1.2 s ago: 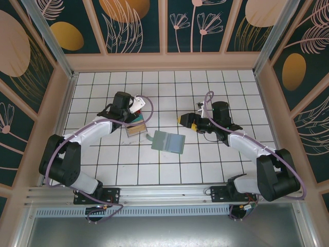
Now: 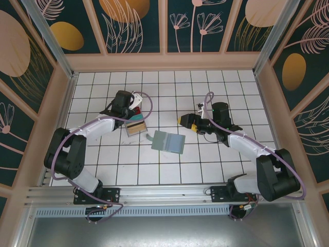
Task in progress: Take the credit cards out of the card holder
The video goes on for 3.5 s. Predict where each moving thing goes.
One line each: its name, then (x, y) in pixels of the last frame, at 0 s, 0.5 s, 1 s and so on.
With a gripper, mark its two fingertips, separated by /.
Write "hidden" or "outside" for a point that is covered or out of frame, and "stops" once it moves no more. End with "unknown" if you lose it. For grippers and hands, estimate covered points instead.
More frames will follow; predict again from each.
robot's left gripper: (123, 98)/(132, 108) (122, 94)/(133, 104) (115, 89)/(132, 99) (88, 104)/(109, 99) (77, 123)/(94, 114) (80, 114)/(97, 107) (87, 114)/(105, 110) (87, 112)/(106, 108)
robot's right gripper: (178, 121)/(186, 124) (179, 122)/(187, 125) (181, 121)/(190, 123) (199, 110)/(215, 113) (220, 109)/(238, 113) stops

